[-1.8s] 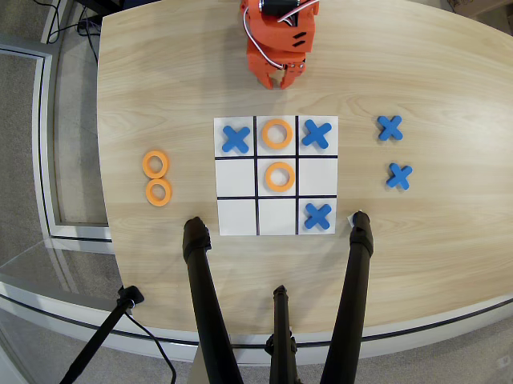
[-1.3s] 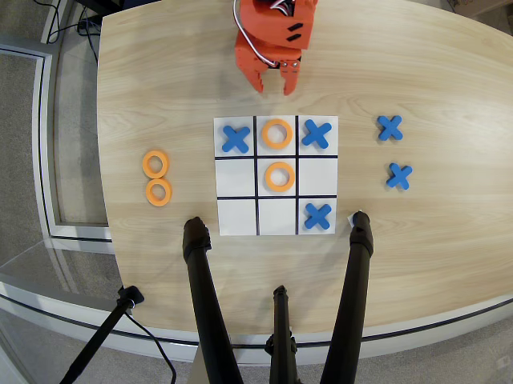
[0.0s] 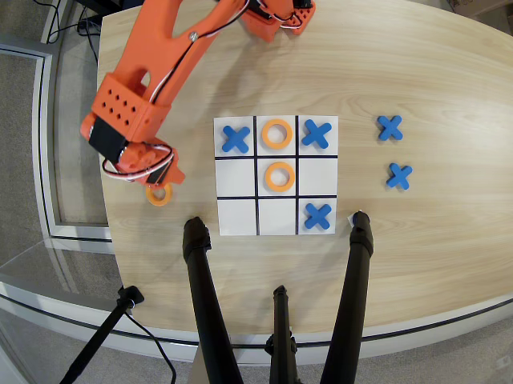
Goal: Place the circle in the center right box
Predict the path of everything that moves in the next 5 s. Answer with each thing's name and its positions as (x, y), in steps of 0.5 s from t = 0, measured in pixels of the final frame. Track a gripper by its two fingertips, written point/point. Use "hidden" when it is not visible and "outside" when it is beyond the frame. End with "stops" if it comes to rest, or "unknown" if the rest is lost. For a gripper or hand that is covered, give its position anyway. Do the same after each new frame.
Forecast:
gripper: (156, 164)/(175, 176) (157, 164)/(174, 175) (157, 166)/(174, 176) (160, 162)/(176, 173) (164, 155)/(181, 166) (178, 130)/(196, 140) (187, 130)/(189, 131) (212, 183)/(215, 184) (249, 201)/(252, 202) (247, 184)/(250, 185) (245, 182)/(247, 183)

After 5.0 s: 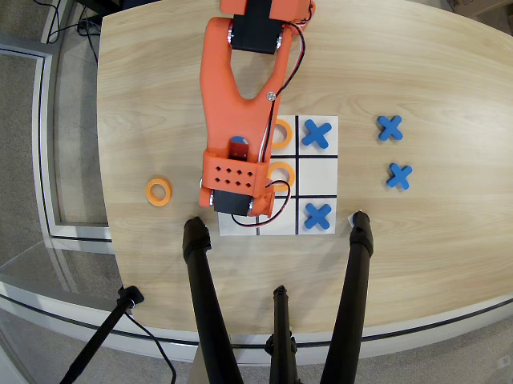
gripper: (245, 182)/(247, 183) (245, 180)/(248, 181) (222, 220)/(226, 223) (238, 146)/(242, 148) (277, 97)/(281, 98) (280, 97)/(284, 98) (266, 92)/(266, 92) (202, 39)/(202, 39) (202, 14)/(202, 14) stops

